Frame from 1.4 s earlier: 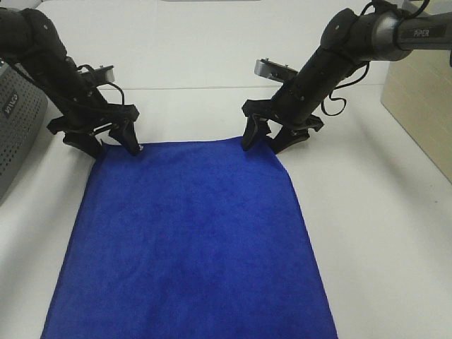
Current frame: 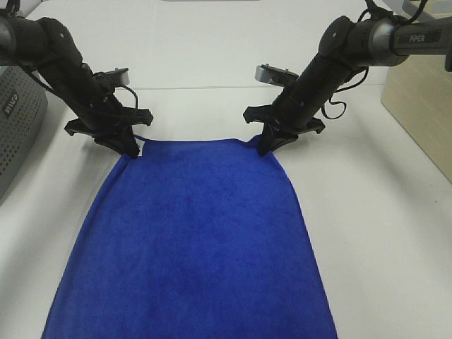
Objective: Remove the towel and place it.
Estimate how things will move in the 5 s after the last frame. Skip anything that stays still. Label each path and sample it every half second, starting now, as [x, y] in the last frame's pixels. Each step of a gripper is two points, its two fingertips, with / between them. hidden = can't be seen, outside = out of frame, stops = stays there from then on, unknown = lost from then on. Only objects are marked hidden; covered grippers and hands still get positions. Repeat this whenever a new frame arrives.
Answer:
blue towel: [191, 249] [192, 235] [193, 222] [191, 215] [190, 214] [189, 216] [189, 219] [189, 222] [188, 225] stops
left gripper: [132, 156]/[136, 154] [135, 122]/[139, 119] [137, 89]/[141, 87] [136, 73]/[140, 70] [146, 63]/[149, 59] [151, 72]/[154, 68] [152, 82]/[155, 77] [153, 86]/[156, 82] [149, 89]/[154, 82] [146, 92]/[152, 85] [94, 71]/[124, 71]
right gripper: [259, 153]/[263, 155] [258, 118]/[262, 120] [258, 84]/[262, 87] [257, 68]/[262, 71] [243, 68]/[246, 72] [239, 69]/[242, 73] [239, 75]/[242, 80] [239, 82]/[242, 86] [239, 78]/[246, 85] [249, 79]/[254, 86] [273, 59]/[298, 63]

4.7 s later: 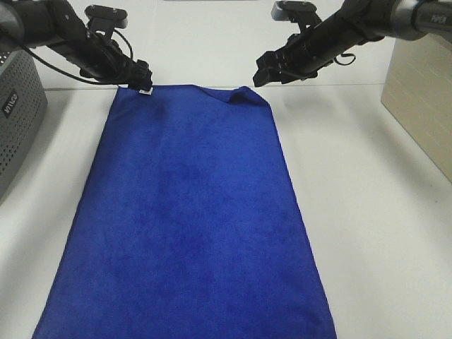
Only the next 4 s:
left gripper: [146, 92]/[151, 85] [68, 61]/[110, 64] outside outside outside outside outside outside outside
right gripper: [254, 81]/[257, 86] [282, 49]/[319, 51] [330, 22]/[377, 26] [376, 17]/[430, 22] outside outside outside outside outside

